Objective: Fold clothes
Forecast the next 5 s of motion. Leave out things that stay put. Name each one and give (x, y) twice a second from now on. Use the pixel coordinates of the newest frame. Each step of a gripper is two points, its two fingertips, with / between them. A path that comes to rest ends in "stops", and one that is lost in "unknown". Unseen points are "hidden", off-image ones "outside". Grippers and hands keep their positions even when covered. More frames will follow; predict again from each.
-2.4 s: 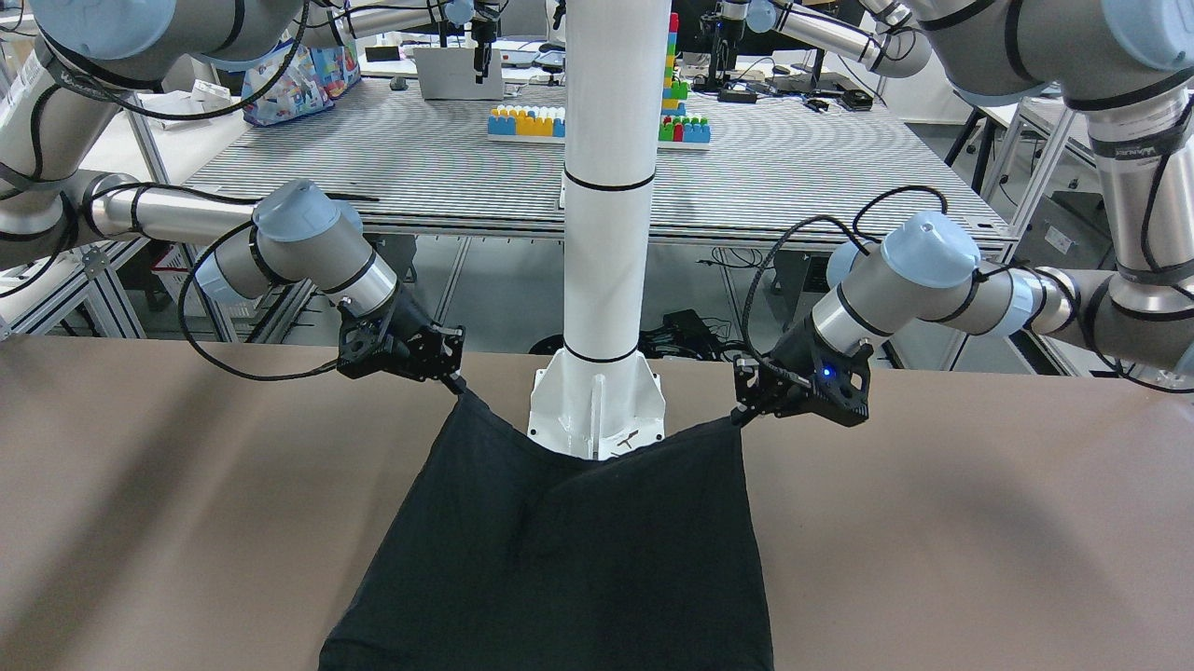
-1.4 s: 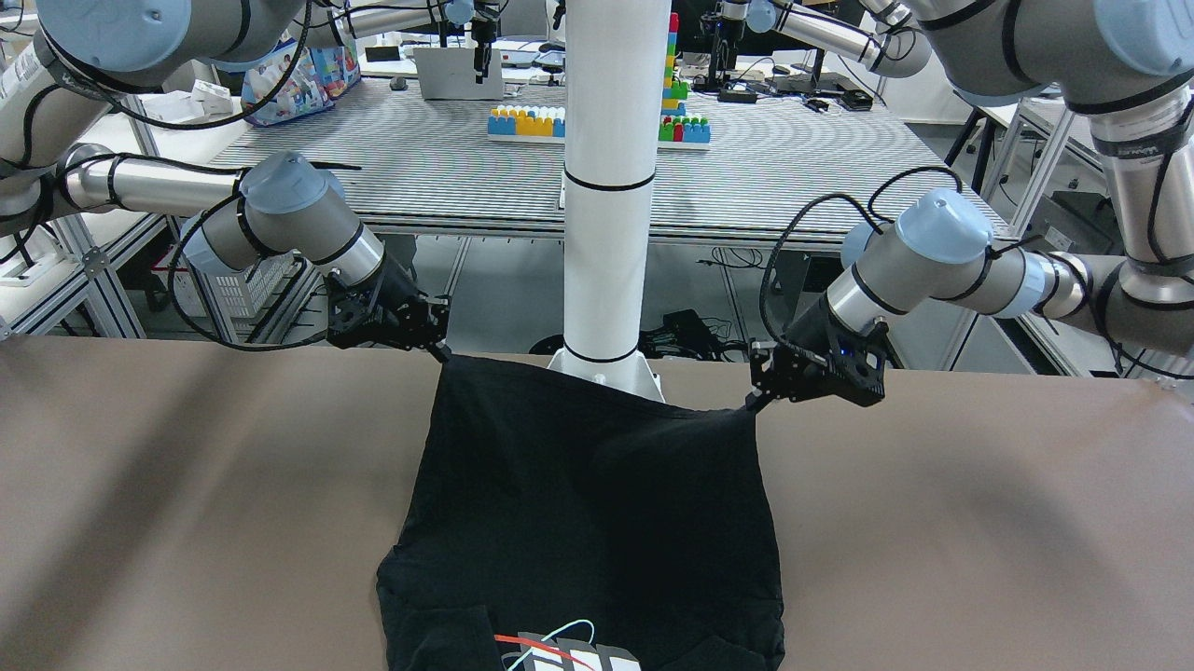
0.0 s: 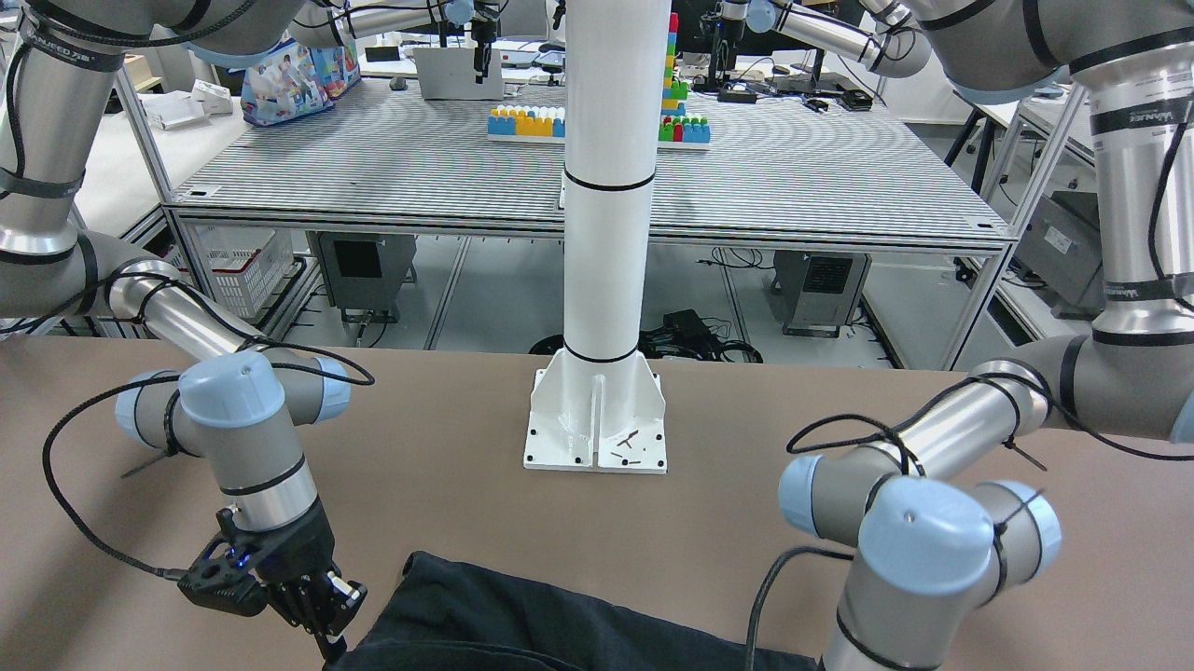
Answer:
black T-shirt: (541, 634) (533, 634) (534, 634) (536, 634) (536, 634) (534, 634) (534, 633) (535, 632) (537, 631) (552, 634) (586, 643)
left gripper: (332, 662)/(341, 656) outside outside outside (302, 667)/(380, 665) (306, 667)/(384, 665) stops

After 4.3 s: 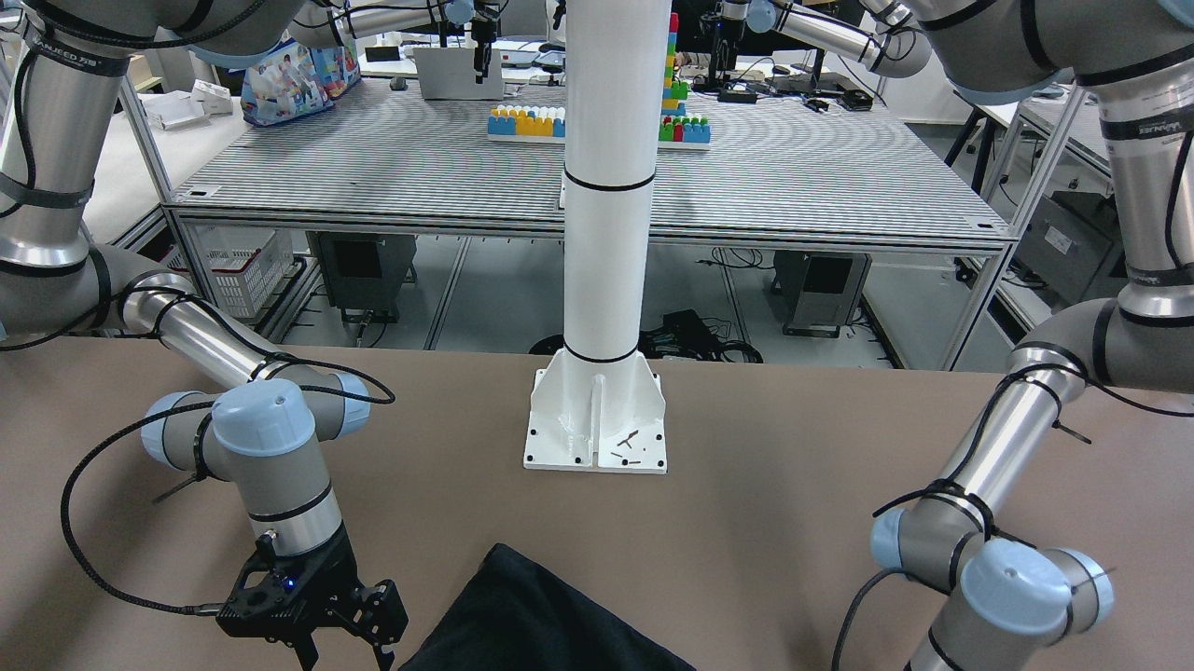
black T-shirt: (537, 630) (571, 639) (601, 647) (601, 647) (601, 647) (601, 647) (601, 647) (596, 645) (558, 631) (549, 626) (540, 621)
left gripper: (308, 667)/(386, 667) (312, 668)/(390, 667) (315, 669)/(394, 667) outside outside outside outside outside (415, 649)/(428, 642) (433, 628)/(464, 625) (450, 607)/(501, 608)

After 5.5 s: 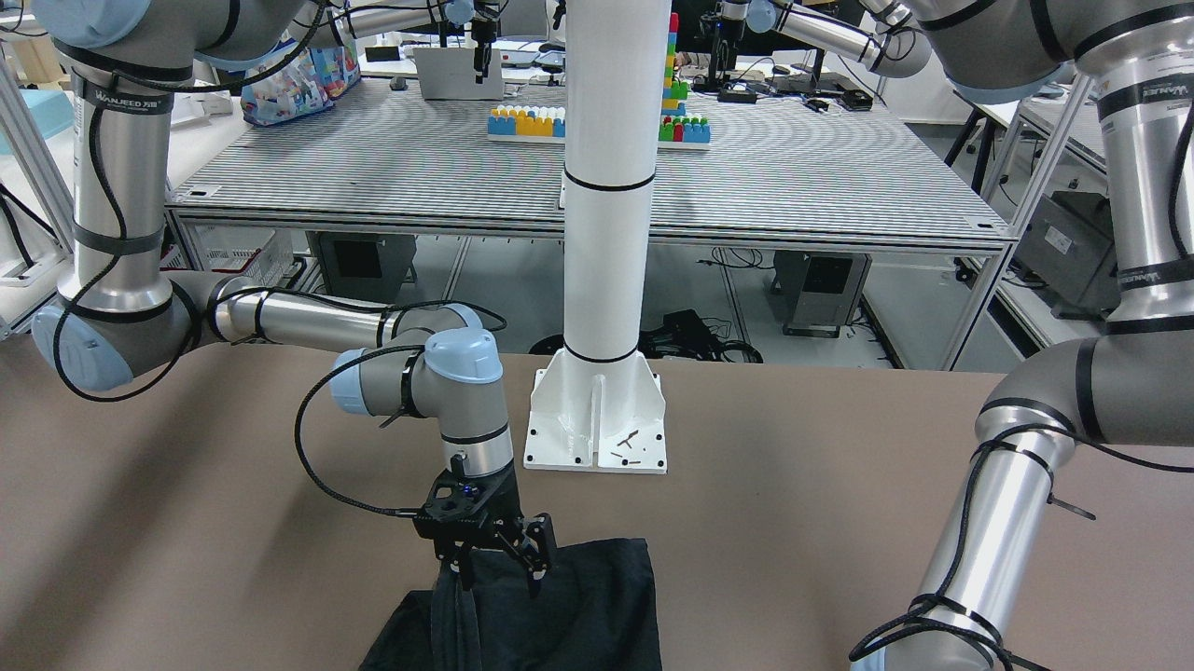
black T-shirt: (532, 617) (532, 617) (532, 617) (532, 617) (532, 616) (529, 613) (519, 610) (505, 607) stops
left gripper: (466, 587)/(535, 593) (451, 589)/(520, 593) (450, 592)/(498, 594) (451, 594)/(476, 594) (448, 587)/(462, 587) (433, 576)/(442, 576) (411, 573)/(432, 572) (391, 582)/(438, 579) (387, 593)/(450, 591) (392, 605)/(466, 605) (390, 606)/(465, 608)

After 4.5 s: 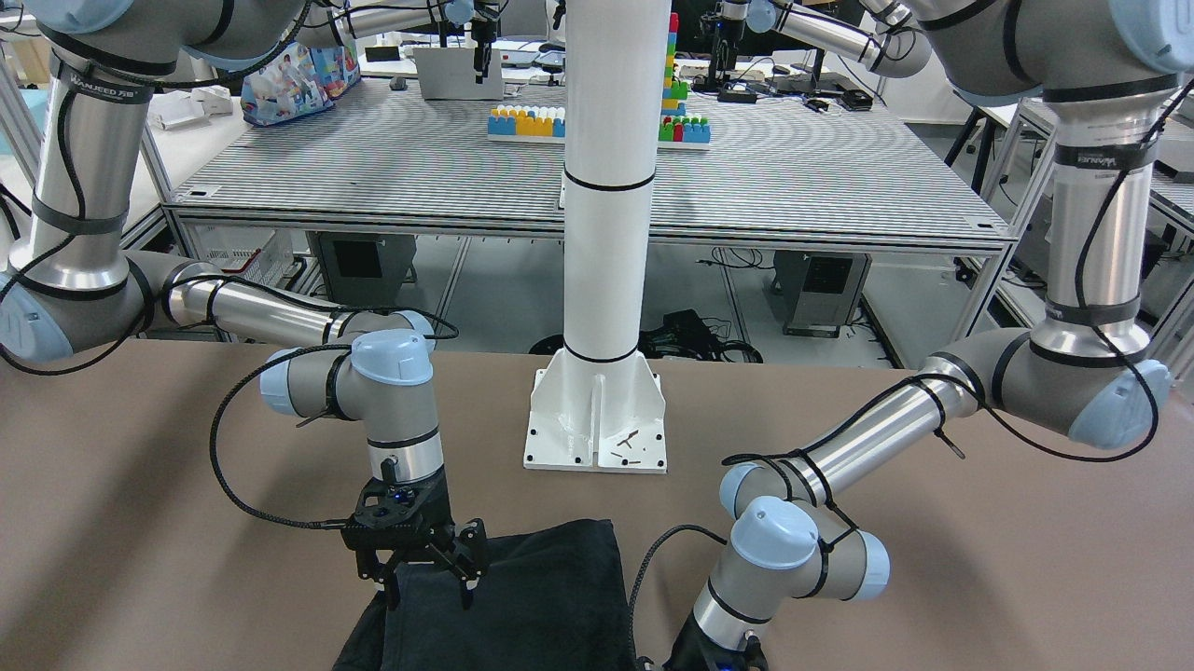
black T-shirt: (500, 606) (502, 606) (503, 606) (525, 605) (558, 605) (591, 604) (606, 604) stops
right gripper: outside outside outside outside outside (757, 650)/(819, 658) (743, 621)/(797, 628) (717, 566)/(757, 573) (703, 537)/(735, 544) (705, 546)/(739, 552) (704, 551)/(730, 558)

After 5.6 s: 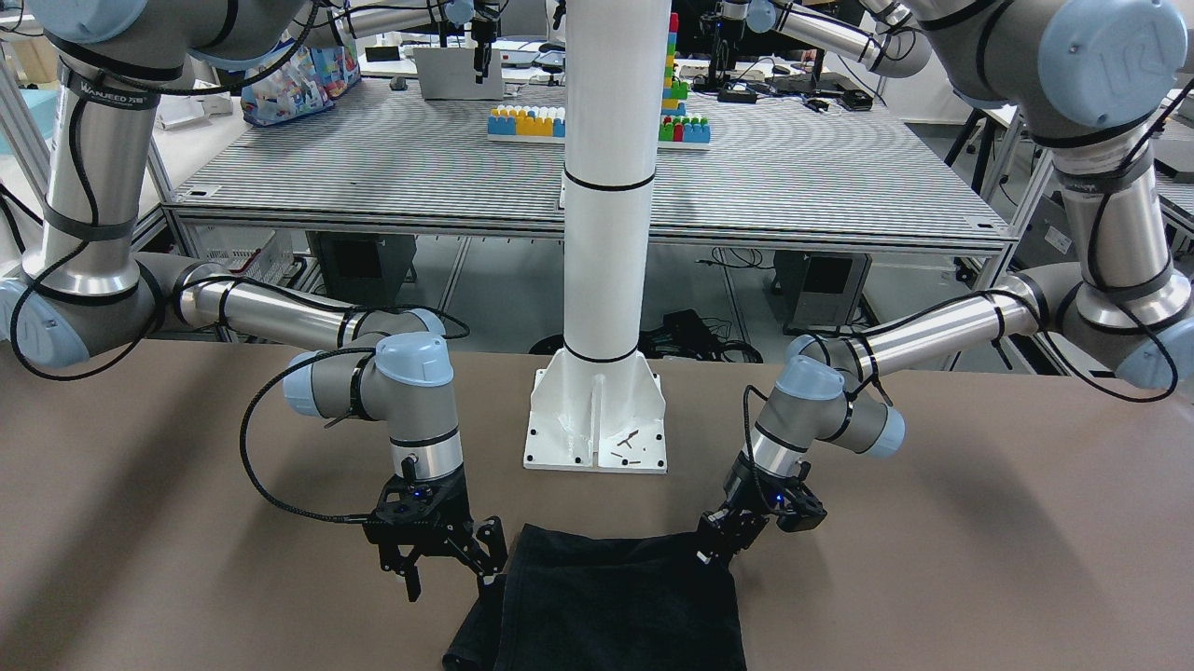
black T-shirt: (606, 604) (606, 604) (606, 604) (606, 604) (606, 604) (606, 604) (606, 604) (606, 604) (601, 593) (592, 575) (586, 598)
left gripper: (414, 600)/(485, 595) (414, 600)/(485, 595) (422, 597)/(490, 593) (445, 587)/(505, 588) (468, 577)/(520, 584) (489, 573)/(526, 579) (508, 574)/(523, 575) (518, 563)/(525, 562) (522, 530)/(530, 528) (525, 487)/(533, 485) outside
right gripper: (703, 557)/(720, 565) (708, 552)/(719, 558) (711, 548)/(718, 554) (711, 548)/(718, 554) (711, 548)/(718, 554) (711, 548)/(718, 554) (711, 548)/(718, 554) (708, 546)/(716, 551) (700, 533)/(707, 539) (688, 515)/(695, 521) outside

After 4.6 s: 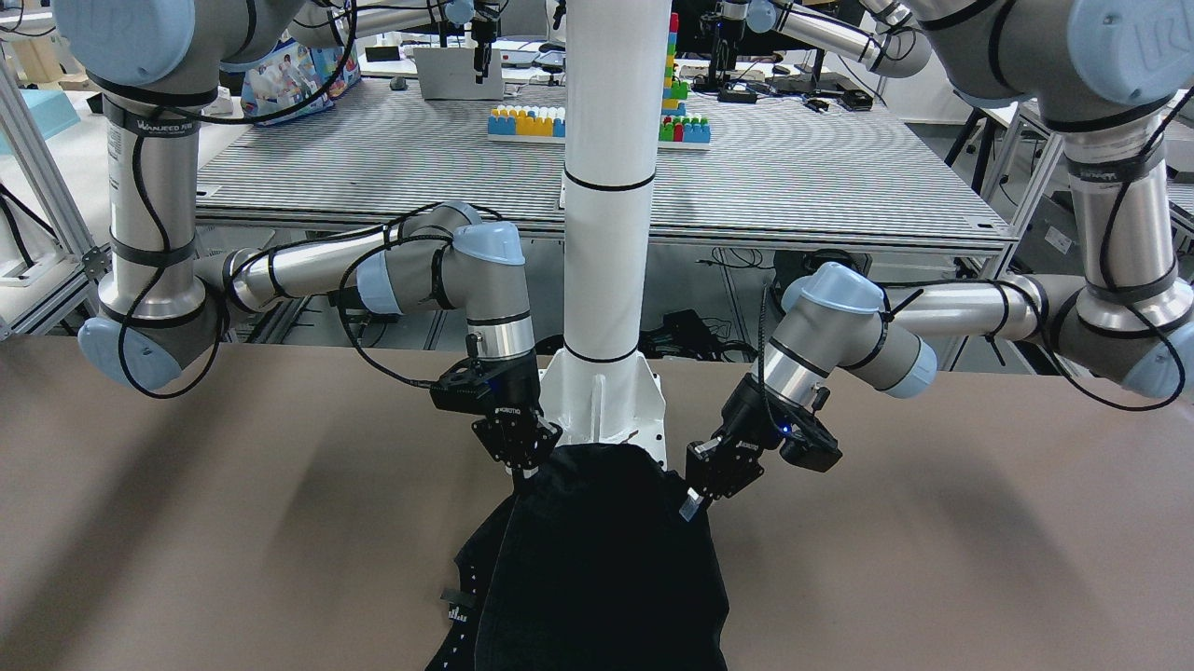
black T-shirt: (590, 570) (585, 608) (580, 646) (576, 660) (572, 661) (590, 664) (589, 665) (586, 664) (561, 665) (534, 666) (508, 667)

